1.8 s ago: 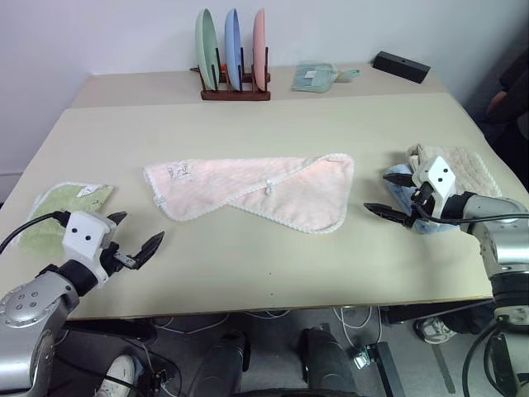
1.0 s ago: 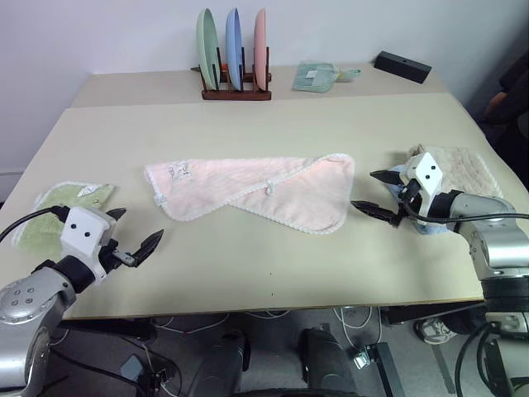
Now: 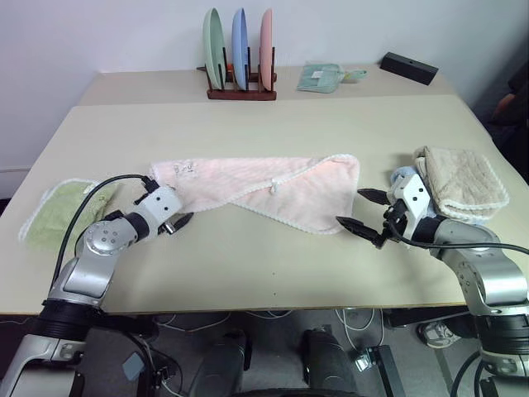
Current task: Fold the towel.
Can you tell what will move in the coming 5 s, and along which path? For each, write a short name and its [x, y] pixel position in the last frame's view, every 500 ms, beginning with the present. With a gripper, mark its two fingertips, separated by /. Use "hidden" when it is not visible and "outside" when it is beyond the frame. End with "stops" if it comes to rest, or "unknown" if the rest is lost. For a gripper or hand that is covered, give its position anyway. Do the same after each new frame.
pink towel: [261, 189] [255, 189] [243, 196] [242, 196] [247, 158] [241, 152] [243, 183] [246, 202] [245, 200] stops
left gripper: [168, 196]/[194, 213] [169, 207]/[173, 210] [149, 228]/[153, 233] [149, 229]/[154, 234] [128, 148]/[131, 152] [117, 154]/[119, 158] [117, 202]/[120, 206] [132, 204]/[136, 208] [136, 186]/[145, 191] [117, 177]/[141, 188] [99, 167]/[136, 184]
right gripper: [356, 191]/[336, 218] [352, 175]/[332, 205] [337, 169]/[331, 180] [334, 167]/[336, 172] [352, 101]/[352, 106] [353, 128]/[354, 133] [359, 180]/[362, 186] [351, 183]/[350, 190] [348, 165]/[341, 178] [363, 151]/[349, 173] [379, 136]/[357, 169]

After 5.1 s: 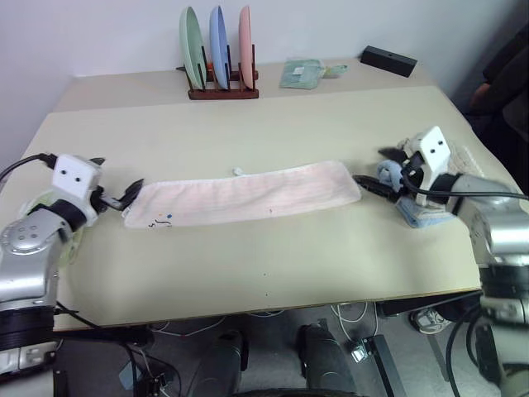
pink towel: [243, 197] [243, 197] [243, 197] [254, 198] [268, 200] [264, 201] [263, 201] [263, 201] [263, 201] [267, 201] [222, 193]
left gripper: [106, 159]/[144, 179] [177, 181]/[207, 208] [248, 203]/[271, 237] [250, 203]/[273, 237] [253, 203]/[275, 237] [252, 205]/[275, 239] [236, 211]/[263, 239] [219, 216]/[250, 238] [207, 220]/[213, 222] [192, 202]/[197, 206] [138, 178]/[143, 182]
right gripper: [378, 151]/[352, 176] [361, 169]/[348, 184] [345, 187]/[344, 193] [330, 190]/[329, 195] [310, 194]/[308, 198] [291, 198]/[278, 215] [306, 177]/[301, 184] [291, 195]/[288, 198] [291, 150]/[274, 189] [289, 155]/[274, 194] [293, 159]/[278, 199]

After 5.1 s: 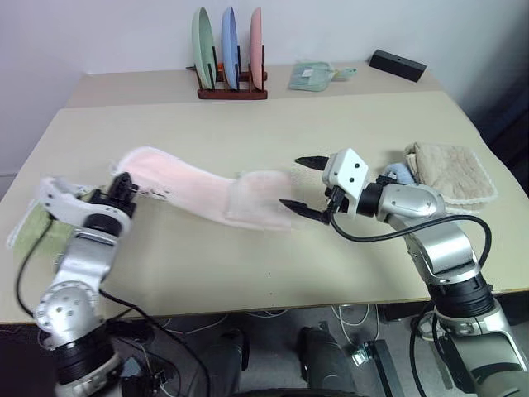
pink towel: [210, 191] [226, 190] [229, 196] [230, 198] [230, 201] [230, 200] [236, 199] [245, 194] [210, 175] [147, 192] [84, 208]
left gripper: [126, 173]/[131, 177] [230, 170]/[233, 173] [249, 190]/[264, 200] [181, 154]/[194, 156] [216, 194]/[219, 196] [181, 172]/[184, 175] [200, 192]/[203, 196] [221, 195]/[224, 199] [202, 172]/[205, 176] outside outside
right gripper: [294, 160]/[279, 199] [293, 160]/[279, 199] [296, 163]/[281, 201] [279, 162]/[268, 184] [242, 206]/[239, 210] [262, 175]/[254, 189] [264, 175]/[252, 218] [266, 173]/[254, 217] [268, 172]/[256, 216] [277, 171]/[265, 214] [286, 171]/[274, 211]

